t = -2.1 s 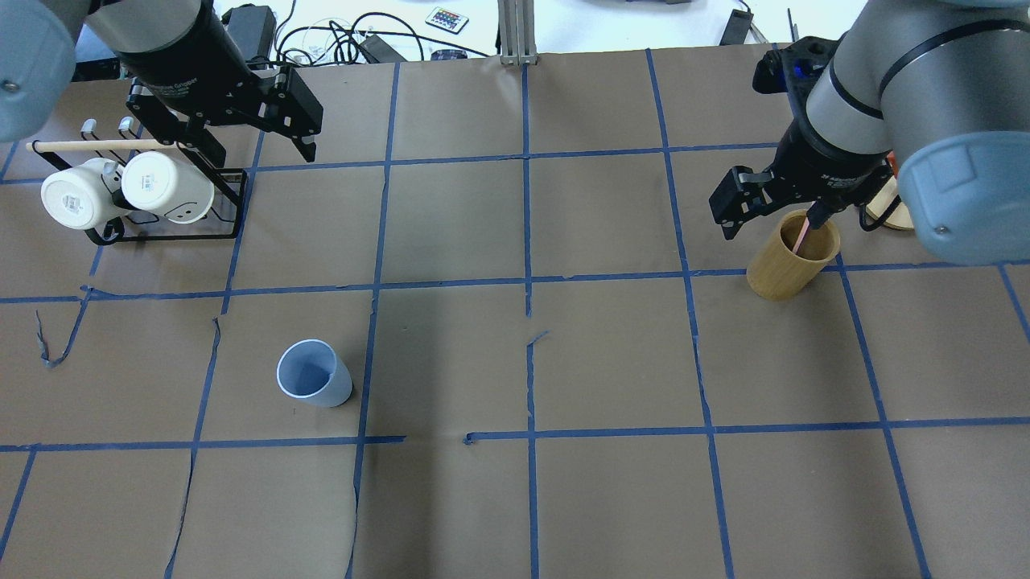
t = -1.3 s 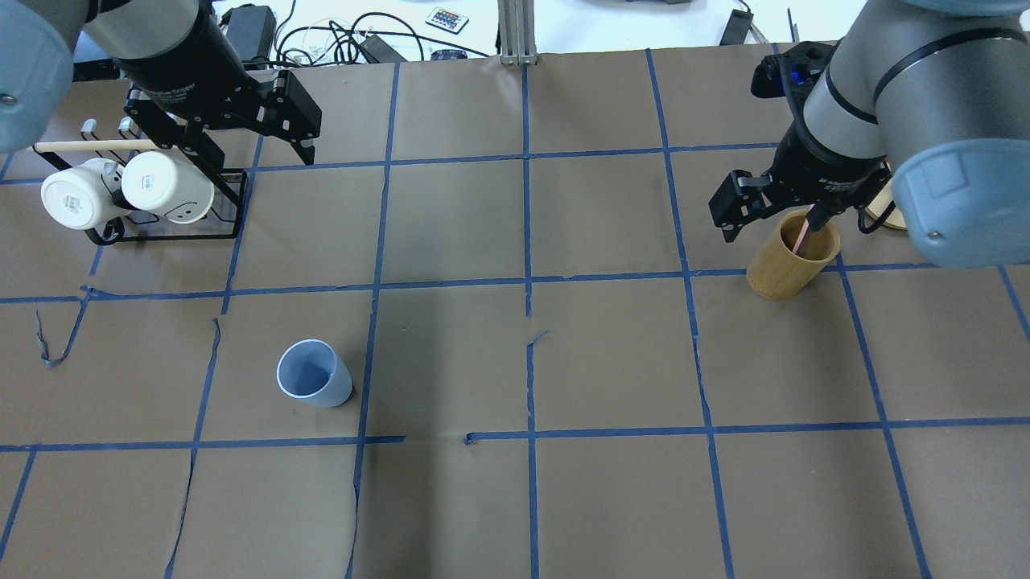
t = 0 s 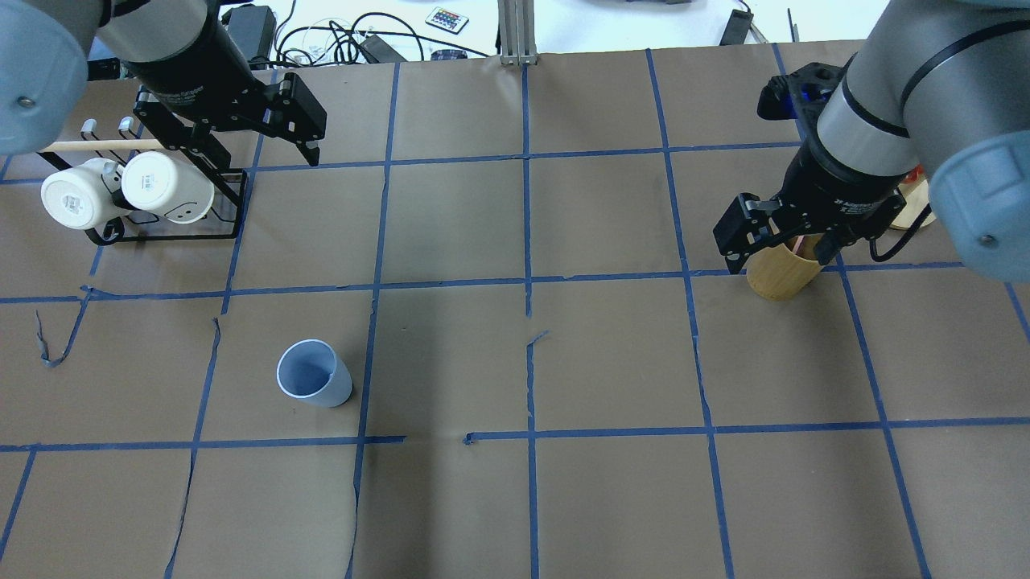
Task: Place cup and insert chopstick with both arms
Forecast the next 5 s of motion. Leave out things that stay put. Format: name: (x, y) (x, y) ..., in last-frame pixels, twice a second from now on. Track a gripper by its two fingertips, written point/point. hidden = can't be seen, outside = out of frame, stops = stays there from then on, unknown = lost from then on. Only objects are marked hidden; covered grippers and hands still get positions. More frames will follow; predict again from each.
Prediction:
light blue cup: (315, 373) (315, 373) (315, 373) (315, 373) (315, 373) (315, 373) (315, 373) (315, 373) (315, 373) (351, 356) (400, 333)
robot's left gripper: (230, 166)/(312, 159) (232, 171)/(314, 165) (237, 205)/(316, 198) (231, 268)/(304, 263) (236, 336)/(304, 334) (217, 365)/(280, 357) (236, 370)/(297, 357) (253, 386)/(314, 375) (270, 389)/(309, 383) (289, 365)/(292, 364) (366, 340)/(369, 339)
robot's right gripper: (733, 266)/(814, 259) (736, 262)/(821, 256) (737, 262)/(821, 256) (742, 223)/(827, 220) (802, 166)/(884, 168) (811, 151)/(885, 158) (804, 155)/(863, 162) (816, 155)/(845, 159) (815, 155)/(831, 157) (819, 151)/(825, 152) (822, 136)/(828, 137)

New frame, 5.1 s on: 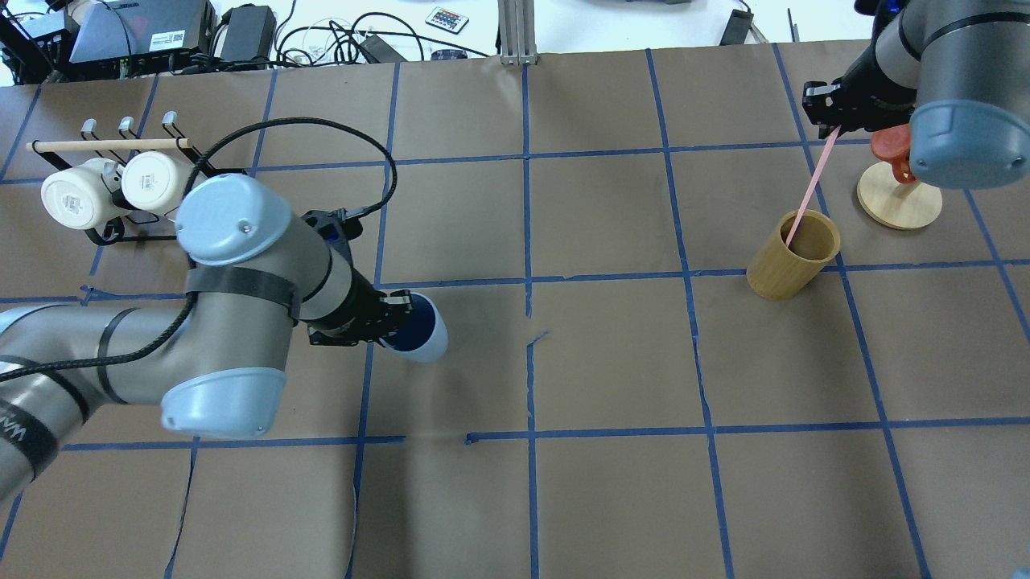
light blue cup: (414, 326) (492, 332) (512, 347) (518, 350) (523, 352) (523, 352) (523, 352) (523, 352) (523, 352) hidden hidden
pink chopstick: (808, 196) (826, 169) (848, 125) (794, 116) (755, 109) (707, 123) (599, 186) hidden hidden hidden hidden
robot's left gripper: (398, 337)/(401, 336) (466, 345)/(470, 344) (482, 359)/(486, 358) (497, 365)/(500, 364) (478, 343)/(516, 331) (380, 275)/(451, 264) (267, 191)/(343, 188) stops
robot's right gripper: (827, 128)/(833, 129) (847, 97)/(854, 98) (871, 46)/(879, 47) (815, 20)/(823, 20) (756, 28)/(764, 29) (692, 45)/(700, 45) (574, 116)/(582, 116) (522, 179)/(529, 178) (510, 206)/(518, 206) (506, 233)/(514, 232) (495, 232)/(528, 228)

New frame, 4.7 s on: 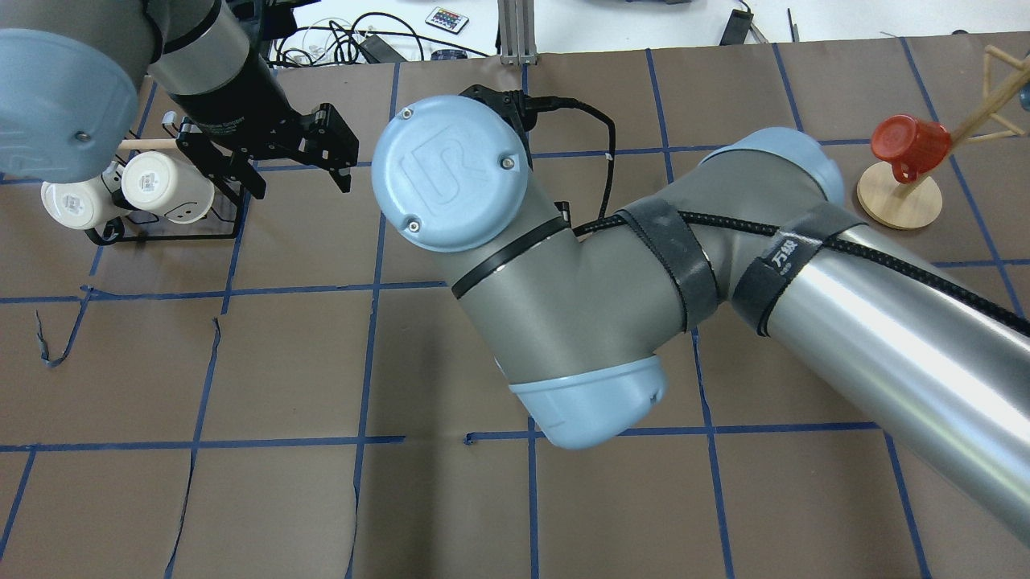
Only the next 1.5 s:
robot's right gripper: (506, 235)/(514, 234) (483, 222)/(540, 216) (523, 152)/(608, 147) (637, 130)/(726, 128)

